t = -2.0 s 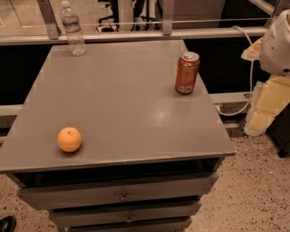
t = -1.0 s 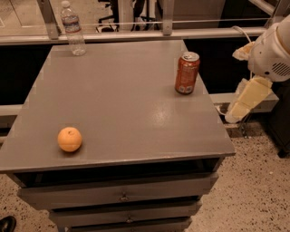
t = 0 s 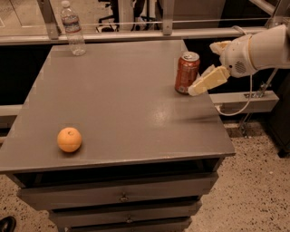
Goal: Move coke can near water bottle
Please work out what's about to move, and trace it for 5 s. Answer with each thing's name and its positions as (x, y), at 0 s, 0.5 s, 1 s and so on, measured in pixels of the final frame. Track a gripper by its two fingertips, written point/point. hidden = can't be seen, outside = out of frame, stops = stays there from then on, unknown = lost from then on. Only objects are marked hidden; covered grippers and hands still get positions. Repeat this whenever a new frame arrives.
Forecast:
red coke can: (187, 73) (187, 73) (187, 73) (186, 70) (182, 62) (180, 60) (174, 59) (151, 50) (130, 43) (114, 40) (100, 39)
robot gripper: (191, 92)/(211, 46) (183, 88)/(205, 49) (177, 84)/(195, 56) (174, 73)/(185, 58) (172, 61)/(182, 48) (170, 59)/(180, 47) (165, 59)/(175, 46) (143, 50)/(151, 39) (121, 43)/(128, 32) (104, 40)/(110, 29) (90, 40)/(96, 29)

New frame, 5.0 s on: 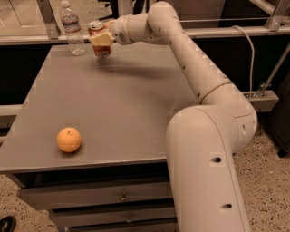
red coke can: (100, 39) (93, 40) (91, 39) (92, 39) (93, 38) (93, 42) stops
robot gripper: (90, 40)/(96, 29) (84, 40)/(90, 29) (82, 39)/(88, 28) (83, 39)/(89, 28) (84, 39)/(90, 28) (81, 43)/(94, 24) (77, 52)/(103, 18) (92, 48)/(114, 15) (105, 47)/(122, 12) (119, 47)/(132, 10) (140, 43)/(156, 12)

